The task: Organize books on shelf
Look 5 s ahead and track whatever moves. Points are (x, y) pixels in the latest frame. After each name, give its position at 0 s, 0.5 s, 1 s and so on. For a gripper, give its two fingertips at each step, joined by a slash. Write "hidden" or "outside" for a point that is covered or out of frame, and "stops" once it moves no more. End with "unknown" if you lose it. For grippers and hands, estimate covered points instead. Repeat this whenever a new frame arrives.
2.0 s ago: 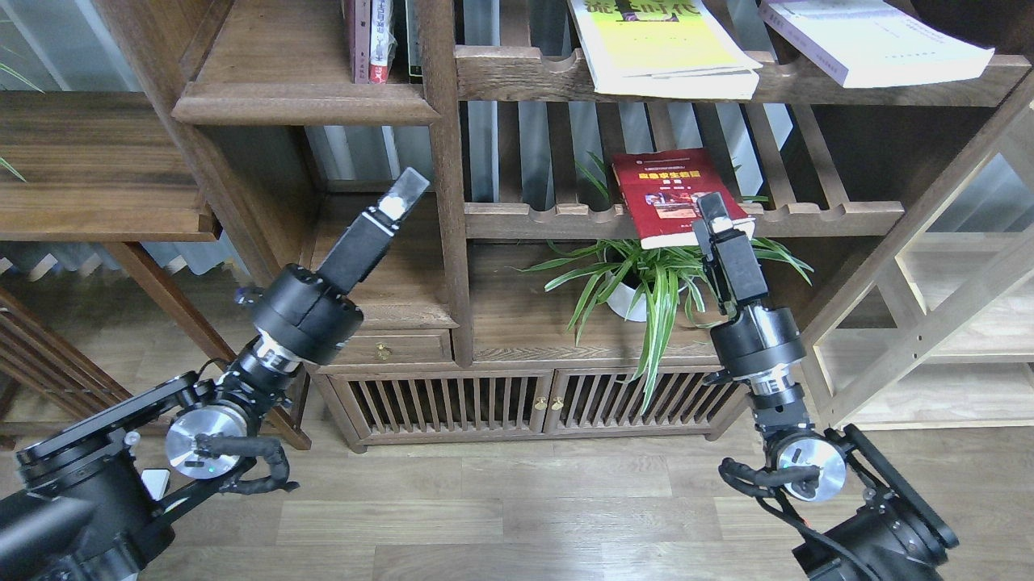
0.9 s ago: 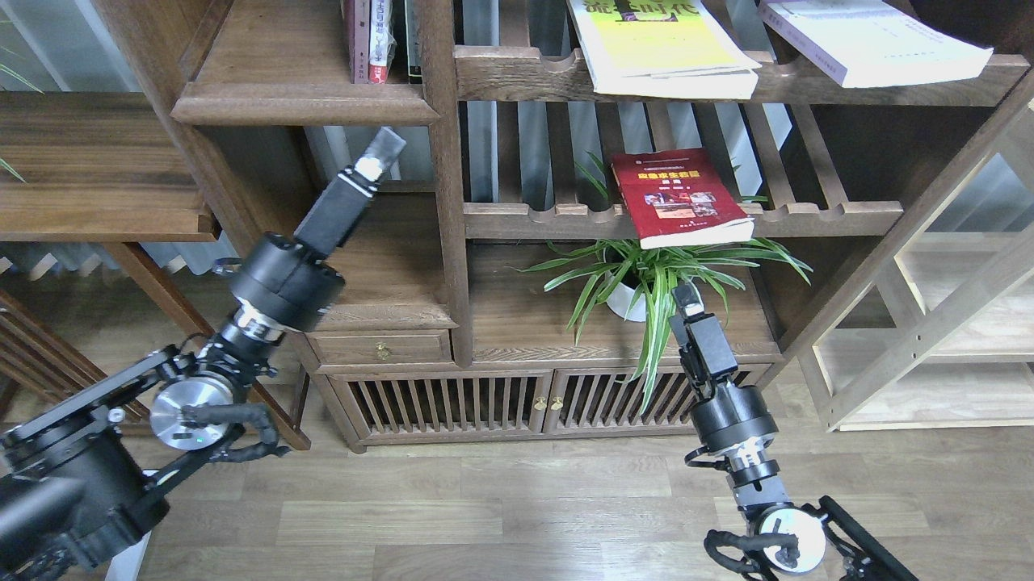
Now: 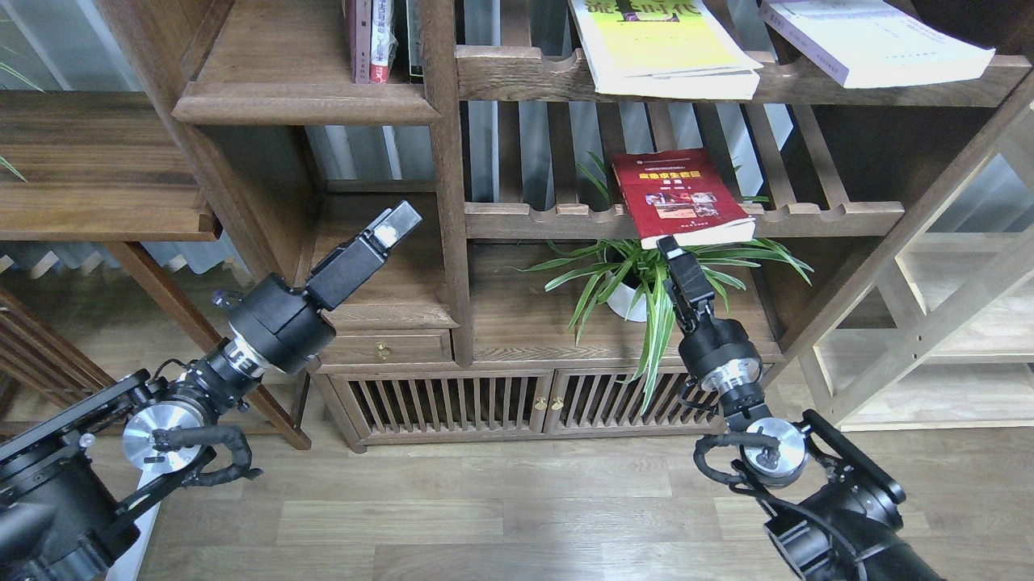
red book: (682, 197) (682, 197) (682, 197) (682, 197) (682, 197) (682, 197) (682, 197) (682, 192) (676, 173) (664, 190) (648, 195)
robot's left gripper: (383, 174)/(445, 247) (401, 180)/(462, 253) (422, 206)/(473, 279) (422, 208)/(473, 281) (421, 209)/(473, 281) (422, 210)/(473, 282) (423, 209)/(474, 282) (426, 206)/(477, 279) (424, 201)/(477, 274) (428, 198)/(482, 271) (432, 198)/(486, 270)
robot's right gripper: (701, 250)/(637, 275) (704, 238)/(643, 264) (696, 231)/(637, 258) (700, 216)/(642, 243) (702, 214)/(646, 241) (703, 212)/(651, 237) (698, 210)/(660, 226) (687, 210)/(667, 218) (675, 197)/(673, 198) (664, 211)/(661, 212) (650, 217)/(647, 218)

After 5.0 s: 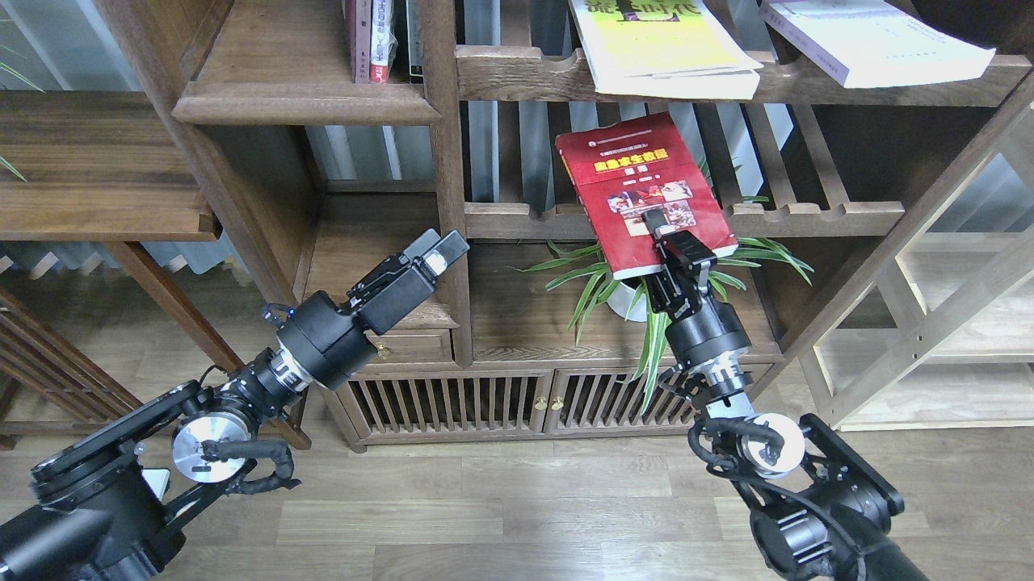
red book: (646, 195) (623, 203) (592, 233) (566, 251) (562, 254) (558, 257) (555, 259) (551, 261) (547, 260) stops
robot's left gripper: (432, 198)/(486, 271) (447, 221)/(495, 290) (476, 225)/(524, 292) (505, 231)/(547, 296) (521, 233)/(565, 298) (525, 214)/(571, 272) (532, 222)/(577, 284) (511, 213)/(553, 261) (521, 207)/(549, 239) (529, 241)/(529, 241) (533, 252)/(533, 252)
robot's right gripper: (647, 219)/(644, 219) (627, 222)/(624, 223) (583, 279)/(580, 280) (570, 275)/(567, 276) (566, 279)/(562, 280) (560, 284)/(557, 285) (558, 284)/(554, 286) (557, 286)/(552, 288) (549, 288)/(542, 292) (550, 288)/(536, 295) (585, 268)/(538, 293)

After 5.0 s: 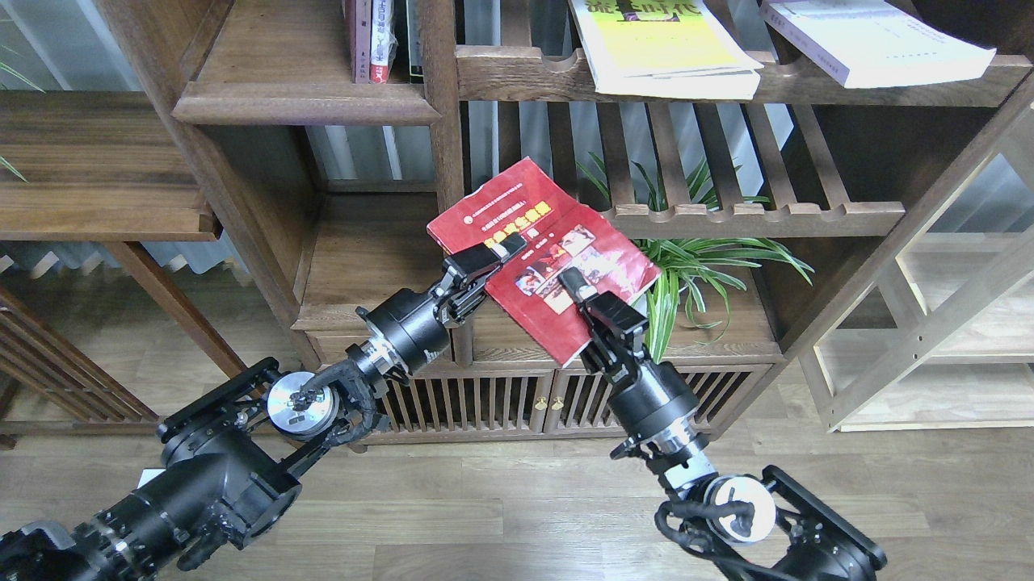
red book: (543, 261) (538, 252) (541, 265) (518, 258) (486, 248) (410, 210) (265, 106) (199, 50) (186, 25) (146, 13) (216, 7)
robot's left gripper: (532, 252)/(532, 252) (521, 254)/(521, 254) (512, 254)/(512, 254) (479, 232)/(479, 232) (482, 240)/(482, 240) (409, 215)/(409, 215) (274, 105)/(274, 105) (175, 10)/(175, 10) outside outside outside
robot's right gripper: (583, 270)/(537, 294) (611, 247)/(546, 283) (624, 275)/(561, 312) (620, 281)/(608, 288) (659, 293)/(607, 321) (679, 292)/(621, 322) (710, 305)/(652, 338) (714, 307)/(657, 342) (718, 301)/(662, 339) (723, 298)/(668, 336) (772, 288)/(714, 326)

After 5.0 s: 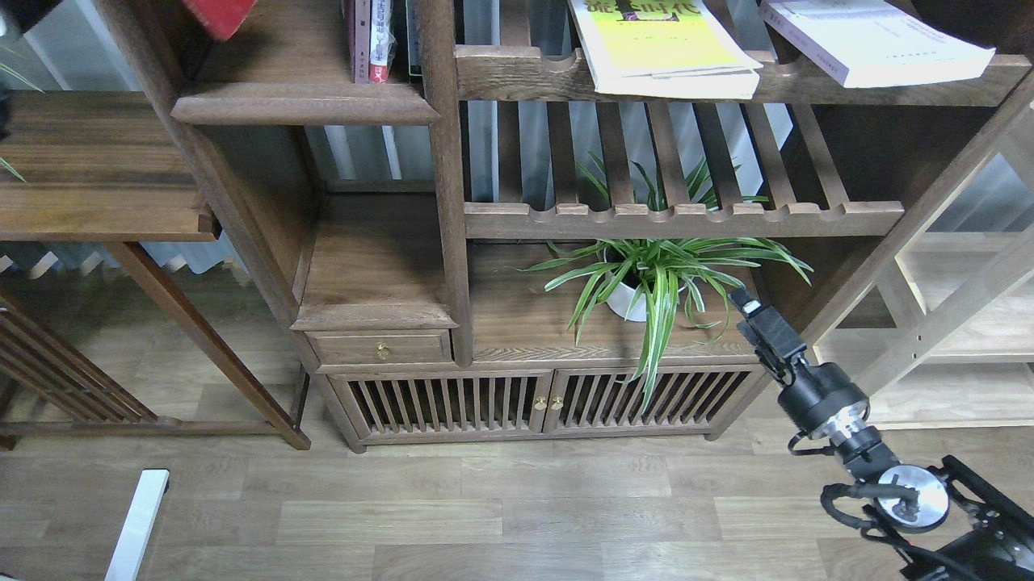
red book: (218, 6) (225, 6) (273, 3) (276, 8) (294, 16) (305, 25) (307, 27) (311, 29) stops
robot's right gripper: (773, 288)/(715, 326) (820, 277)/(756, 311) (838, 294)/(774, 326) (851, 303)/(786, 334) (859, 304)/(793, 334) (859, 307)/(793, 337) (858, 313)/(792, 342) (859, 323)/(794, 352) (862, 327)/(797, 356) (861, 335)/(796, 364) (862, 344)/(797, 374)

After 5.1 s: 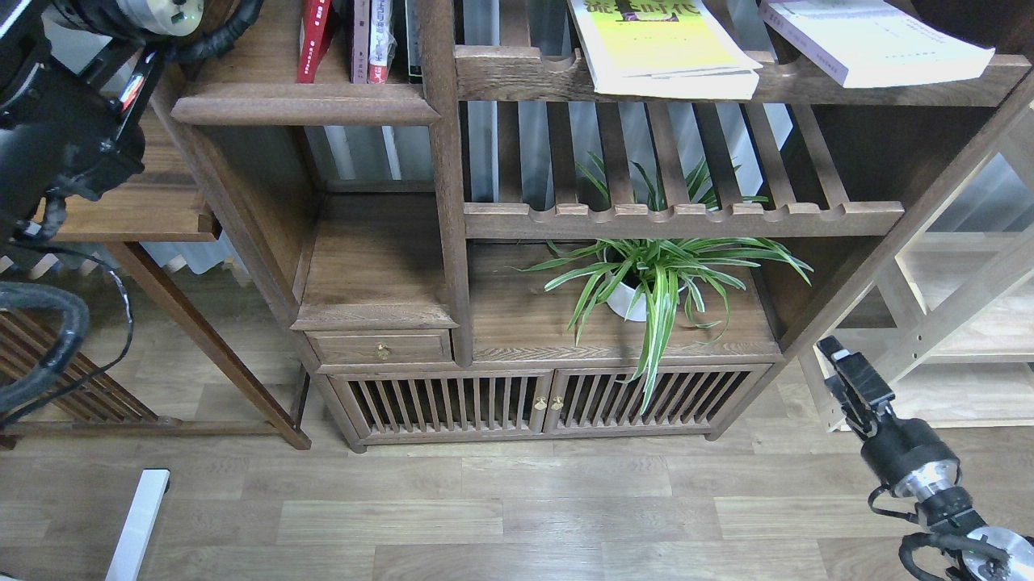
robot's left gripper: outside outside outside outside outside outside/(561, 62) (519, 33)/(590, 125) (521, 40)/(591, 131) (518, 34)/(589, 127) (514, 28)/(586, 120) (513, 26)/(585, 118)
robot's right gripper: (864, 347)/(800, 376) (867, 345)/(803, 374) (908, 279)/(835, 306) (1027, 219)/(935, 227) outside/(973, 109) (969, 120)/(880, 137) (908, 91)/(825, 120) (906, 67)/(824, 99) (898, 56)/(829, 83) (911, 50)/(850, 74) (898, 51)/(848, 69)

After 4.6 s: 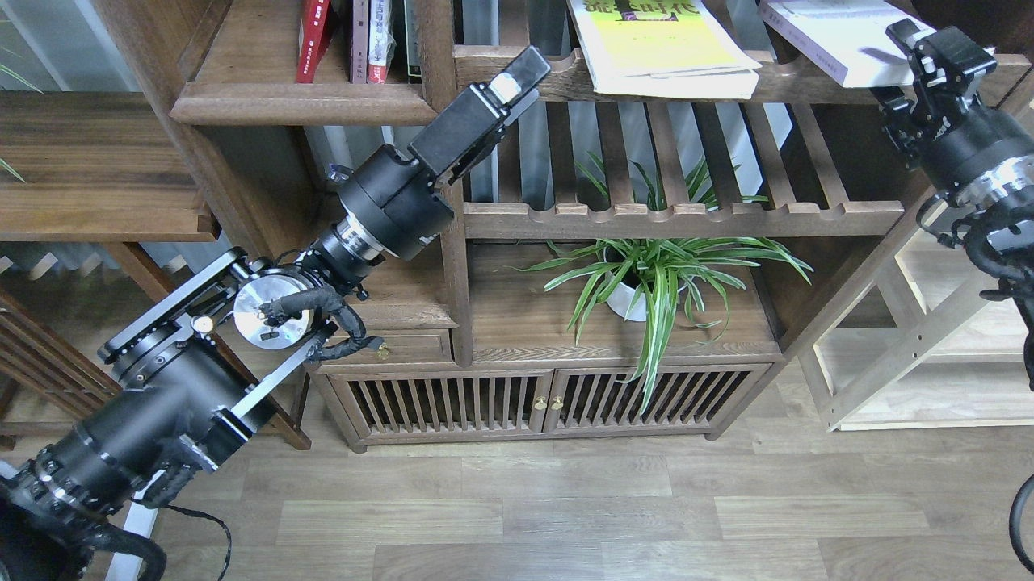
pale lavender book: (872, 35) (868, 35) (889, 26) (924, 18) (958, 31) (978, 70) (971, 187) (921, 250) (834, 238) (735, 212) (645, 239)
robot's left gripper: (514, 27)/(586, 119) (511, 25)/(583, 117) (512, 23)/(584, 115) (509, 36)/(578, 125) (510, 38)/(578, 127) (521, 39)/(589, 129) (548, 58)/(613, 149) (576, 172)/(625, 254) (546, 198)/(601, 268) (524, 191)/(581, 252) (520, 194)/(572, 252)
robot's right gripper: (909, 51)/(849, 74) (891, 55)/(851, 71) (882, 59)/(872, 63) (913, 25)/(910, 26) (959, 32)/(955, 33) (1026, 82)/(1021, 83) (977, 244)/(974, 245) (937, 299)/(934, 300) (843, 270)/(840, 271) (741, 239)/(737, 241) (662, 268)/(659, 270)

